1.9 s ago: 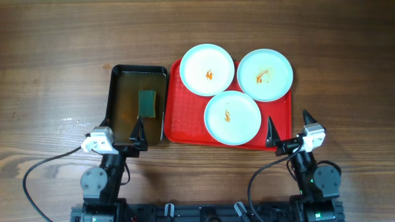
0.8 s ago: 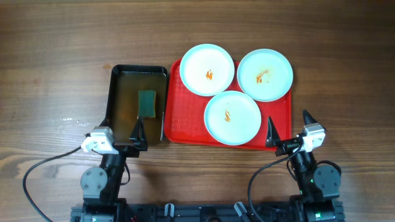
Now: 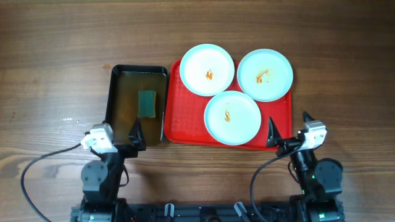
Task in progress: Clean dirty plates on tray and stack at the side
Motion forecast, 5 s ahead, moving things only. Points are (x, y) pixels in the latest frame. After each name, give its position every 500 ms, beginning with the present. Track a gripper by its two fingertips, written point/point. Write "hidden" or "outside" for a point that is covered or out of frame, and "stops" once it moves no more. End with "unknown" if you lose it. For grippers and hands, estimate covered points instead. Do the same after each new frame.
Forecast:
green and yellow sponge: (147, 104) (147, 104) (147, 104) (147, 104) (147, 104) (147, 104) (149, 105) (150, 103) (154, 102) (167, 100) (185, 104)
light blue plate: (233, 118) (233, 118) (233, 118) (233, 118) (233, 118) (233, 118) (233, 118) (233, 118) (231, 118) (223, 117) (222, 117)
robot's left gripper: (108, 122)/(137, 119) (103, 111)/(135, 104) (111, 99)/(141, 92) (133, 98)/(156, 95) (142, 105)/(153, 105) (142, 102)/(156, 101) (149, 102)/(149, 102) (147, 100)/(147, 100) (151, 103)/(152, 103) (169, 100)/(170, 100) (221, 101)/(221, 101)
robot's right gripper: (271, 118)/(303, 112) (271, 104)/(304, 102) (262, 99)/(293, 99) (259, 100)/(289, 100) (259, 100)/(289, 101) (258, 100)/(288, 100) (258, 100)/(287, 101) (258, 107)/(276, 109) (258, 119)/(260, 120) (249, 121)/(250, 121) (249, 121)/(249, 121)

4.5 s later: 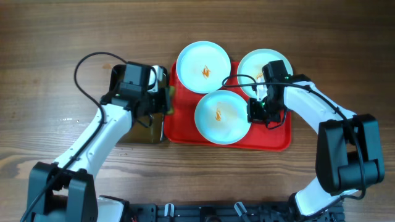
green and yellow sponge: (167, 100) (185, 104) (204, 108) (190, 106) (155, 100) (151, 106) stops
robot's left gripper: (169, 100)/(170, 100) (221, 101)/(221, 101) (225, 112)/(225, 112) (208, 101)/(208, 101) (156, 99)/(156, 99) (141, 106)/(158, 105) (152, 100)/(152, 100) (145, 111)/(161, 111) (143, 115)/(150, 115) (146, 102)/(156, 102) (141, 113)/(159, 114)

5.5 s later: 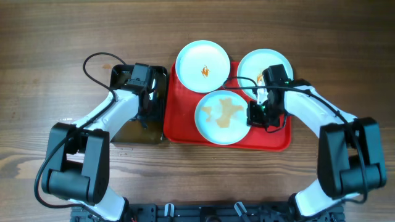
light blue plate: (223, 117) (232, 107) (219, 102) (223, 94) (287, 83) (338, 104) (335, 111) (334, 115) stops
light blue plate: (265, 75) (265, 75) (265, 75) (265, 75) (265, 75) (265, 75) (265, 75) (265, 75) (255, 94) (241, 110) (236, 112)
robot's left gripper: (142, 114)/(161, 114) (142, 114)/(162, 114) (142, 110)/(163, 110) (142, 110)/(163, 110) (142, 110)/(163, 110) (142, 110)/(163, 110) (142, 110)/(163, 110) (142, 110)/(163, 110) (142, 110)/(163, 110) (143, 103)/(164, 103) (149, 105)/(158, 105)
robot's right gripper: (248, 124)/(248, 124) (261, 106)/(262, 106) (238, 88)/(238, 88) (240, 79)/(240, 79) (313, 92)/(313, 92) (361, 120)/(362, 122) (341, 99)/(345, 105) (274, 89)/(288, 95) (277, 112)/(277, 112) (263, 122)/(263, 122) (263, 122)/(263, 122)

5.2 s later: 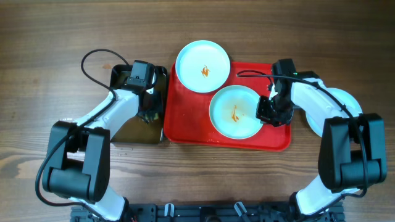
green and yellow sponge: (151, 109) (154, 102) (144, 65) (156, 72) (170, 82) (184, 92) (196, 97) (208, 101) (212, 105) (164, 108) (151, 108)
robot's left gripper: (153, 106)/(155, 106) (152, 99)/(152, 99) (142, 64)/(142, 64) (139, 52)/(139, 52) (147, 89)/(148, 89) (184, 92)/(184, 92) (239, 103)/(239, 103) (242, 112)/(242, 112) (216, 103)/(217, 103) (152, 102)/(153, 102) (144, 104)/(160, 103)

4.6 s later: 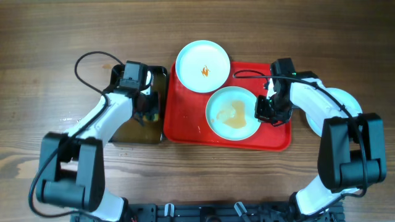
light blue plate: (233, 113) (233, 113) (233, 114) (234, 114) (237, 110) (237, 102) (233, 93) (240, 85) (293, 88) (335, 108) (336, 115)
robot's left gripper: (152, 106)/(154, 106) (146, 103)/(162, 103) (145, 98)/(160, 98) (153, 110)/(153, 110) (142, 115)/(159, 115) stops
robot's right gripper: (260, 120)/(260, 120) (260, 120)/(260, 120) (261, 121)/(261, 121) (261, 121)/(261, 121) (257, 119)/(257, 119) (285, 98)/(285, 98) (242, 81)/(242, 80) (252, 71)/(252, 71) (331, 96)/(331, 97) (352, 118)/(360, 130) (281, 78)/(296, 83)

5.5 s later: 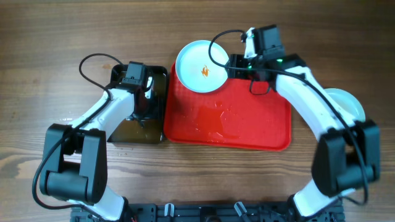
green and yellow sponge: (147, 109) (147, 109) (149, 107) (149, 108) (151, 107) (150, 108) (151, 109) (150, 93) (149, 73) (144, 64) (139, 54)
light blue plate: (202, 67) (204, 76) (215, 107) (214, 107) stops
robot's left gripper: (142, 114)/(161, 113) (142, 114)/(161, 113) (141, 111)/(163, 111) (147, 102)/(160, 101) (145, 106)/(159, 105) (147, 103)/(161, 102) (154, 106)/(154, 106) (152, 97)/(152, 97) (149, 73)/(149, 73) (136, 53)/(136, 53) (137, 54)/(137, 54)
robot's right gripper: (226, 67)/(241, 69) (226, 88)/(227, 89) (242, 112)/(242, 112) (241, 112)/(242, 112) (240, 111)/(242, 112) (240, 111)/(243, 112) (239, 111)/(243, 111) (238, 109)/(238, 109) stops

